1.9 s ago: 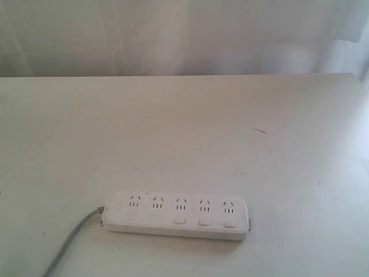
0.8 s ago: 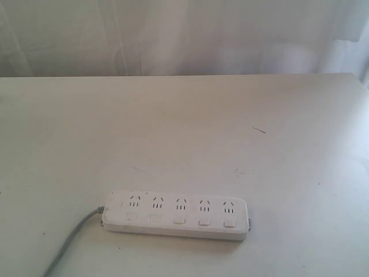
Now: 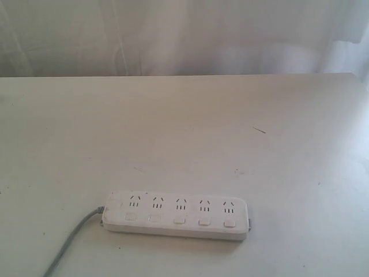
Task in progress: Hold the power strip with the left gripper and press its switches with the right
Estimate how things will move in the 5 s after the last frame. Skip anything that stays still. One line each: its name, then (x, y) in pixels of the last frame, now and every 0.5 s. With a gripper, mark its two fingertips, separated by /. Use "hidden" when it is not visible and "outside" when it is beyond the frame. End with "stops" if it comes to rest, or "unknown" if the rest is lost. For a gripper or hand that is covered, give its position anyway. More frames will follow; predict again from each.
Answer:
robot's left gripper: outside outside outside (16, 53)/(18, 55) (13, 73)/(15, 75) outside outside (81, 43)/(84, 46) (92, 63)/(94, 66) (97, 60)/(99, 63) (114, 108)/(127, 157)

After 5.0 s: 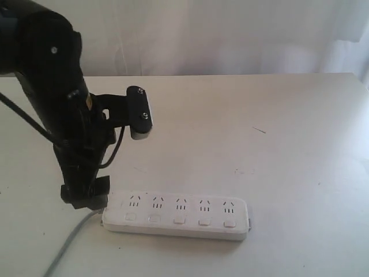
robot's left gripper: (114, 108)/(127, 157) (149, 125)/(143, 183) (164, 137)/(157, 192) (169, 147)/(160, 200) (168, 153)/(160, 205) (160, 161)/(160, 203) (152, 155)/(153, 198) stops

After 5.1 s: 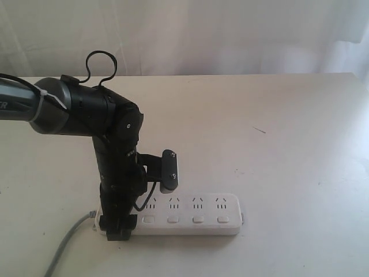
robot's right gripper: outside (327, 88)/(328, 88) (237, 136)/(237, 136) (188, 193)/(188, 193) (165, 211)/(165, 211) (165, 210)/(165, 210) (165, 212)/(165, 212) (164, 208)/(165, 208) (164, 208)/(164, 208) (169, 216)/(169, 216) (171, 212)/(171, 212)

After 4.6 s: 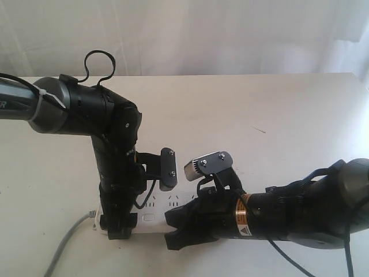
robot's right gripper: (169, 216)/(169, 216) (171, 210)/(171, 210) (170, 207)/(170, 207) (172, 210)/(173, 210) (172, 212)/(172, 212) (176, 218)/(176, 218) (177, 219)/(177, 219) (177, 218)/(177, 218) (155, 231)/(155, 231) (192, 206)/(192, 206) (193, 207)/(193, 207)

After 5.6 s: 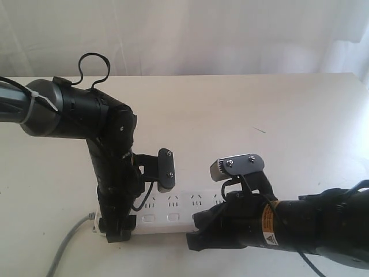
robot's right gripper: (197, 218)/(197, 218) (192, 205)/(192, 205) (189, 212)/(189, 212) (190, 214)/(190, 214) (197, 211)/(197, 211) (202, 204)/(202, 204) (198, 209)/(198, 209) (187, 215)/(187, 215) (191, 218)/(191, 218) (196, 218)/(196, 218) (201, 216)/(201, 216)

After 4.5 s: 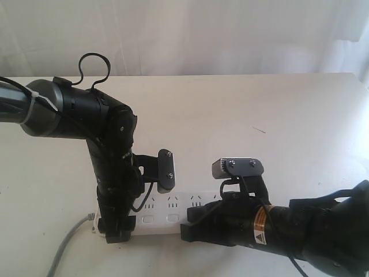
robot's right gripper: (195, 219)/(195, 219) (201, 216)/(201, 216) (210, 197)/(210, 197) (224, 201)/(224, 201) (216, 214)/(216, 214) (218, 215)/(218, 215) (219, 207)/(219, 207) (219, 207)/(219, 207) (223, 208)/(223, 208) (215, 205)/(215, 205) (216, 204)/(216, 204)

